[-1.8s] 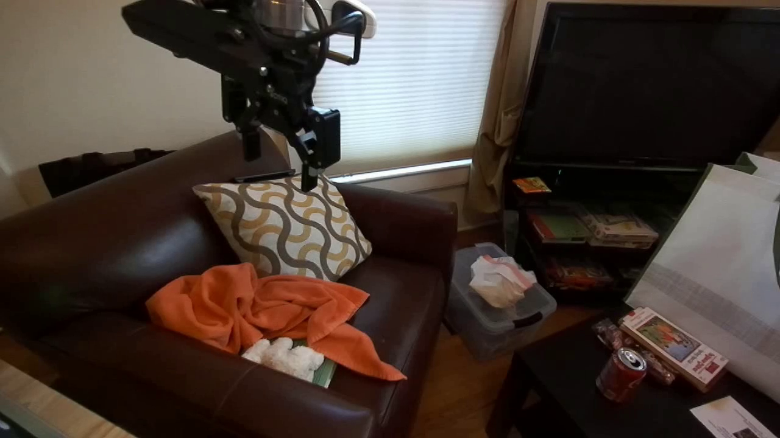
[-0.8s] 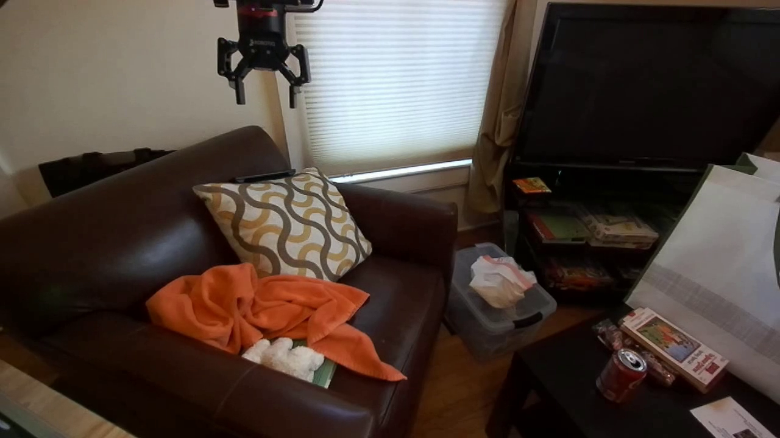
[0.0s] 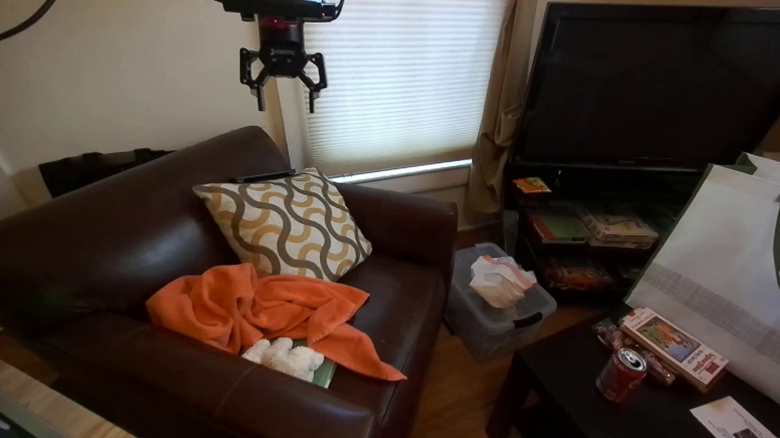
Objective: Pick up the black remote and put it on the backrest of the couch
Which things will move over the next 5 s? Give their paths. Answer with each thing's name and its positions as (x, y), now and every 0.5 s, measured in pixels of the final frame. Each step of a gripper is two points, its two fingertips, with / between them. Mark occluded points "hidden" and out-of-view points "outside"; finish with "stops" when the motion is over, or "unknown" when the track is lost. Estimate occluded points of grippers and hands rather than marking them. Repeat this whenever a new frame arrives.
gripper: (312, 113)/(266, 112) (334, 144)/(292, 146) (333, 152)/(292, 152) (310, 127)/(267, 121) (299, 122)/(257, 118) (305, 124)/(265, 122) (302, 117)/(265, 122) (286, 120)/(246, 122) (245, 138)/(211, 137) (273, 145)/(248, 146) (270, 148)/(250, 147)

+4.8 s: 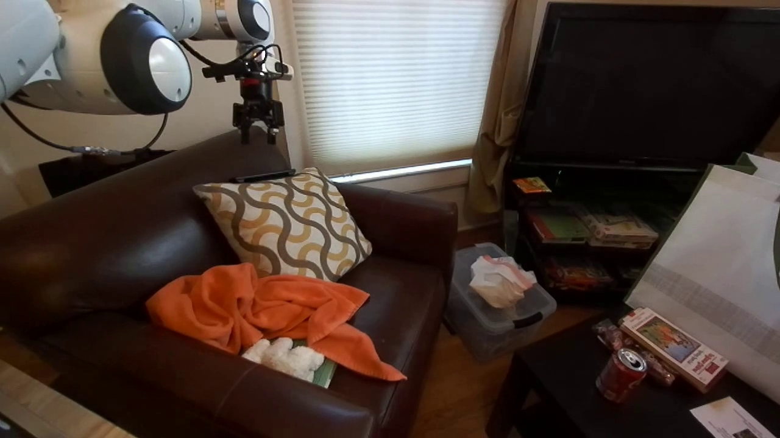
black remote: (263, 176) (263, 176) (263, 176) (263, 176) (263, 176) (263, 176) (263, 176) (265, 176) (269, 174) (268, 154) (220, 140)
gripper: (272, 145)/(248, 146) (274, 157)/(261, 153) (284, 147)/(273, 142) (273, 153)/(258, 147) (274, 161)/(259, 154) (274, 169)/(256, 163) (266, 175)/(248, 168) (263, 188)/(249, 182) (262, 189)/(257, 186) (265, 168)/(260, 166) (223, 151)/(216, 151)

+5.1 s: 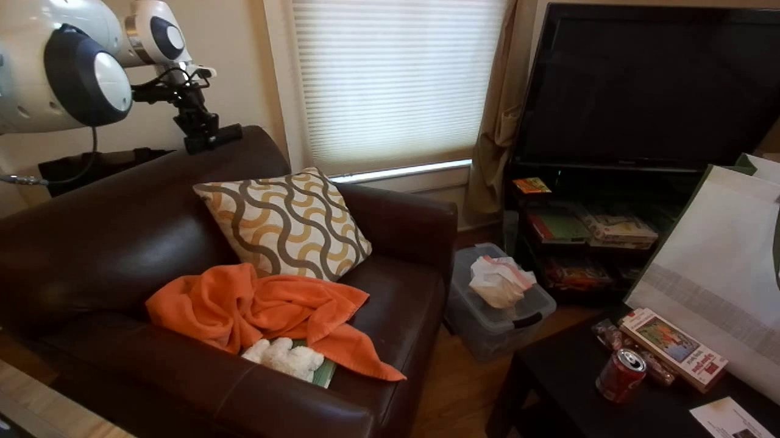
black remote: (213, 139) (165, 135) (163, 132) (171, 127) (172, 128) (165, 130) (164, 147) (169, 150) (174, 145) (173, 144) (162, 136)
gripper: (215, 150)/(208, 150) (151, 145)/(145, 146) (156, 144)/(150, 146) (175, 134)/(168, 135) (174, 140)/(167, 139) (159, 142)/(153, 139) (155, 159)/(151, 156) (163, 163)/(159, 163) (169, 157)/(165, 158) (170, 157)/(166, 157) (160, 149)/(154, 149)

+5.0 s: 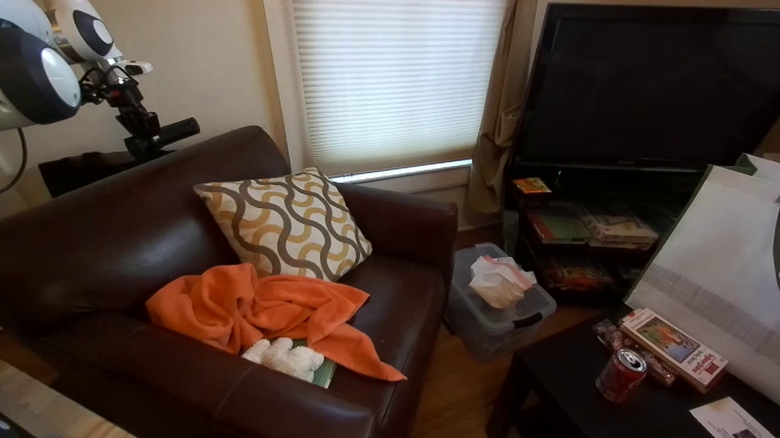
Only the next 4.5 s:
black remote: (162, 136) (166, 143) (169, 148) (172, 150) (173, 151) (171, 148) (170, 144) (174, 145) (180, 148) (183, 150)
gripper: (160, 149)/(154, 149) (164, 156)/(158, 156) (167, 161)/(160, 161) (171, 158)/(153, 159) (170, 161)/(159, 162) (166, 160)/(156, 160) (161, 154)/(151, 152) (169, 158)/(160, 156) (175, 158)/(158, 155) (178, 159)/(157, 155)

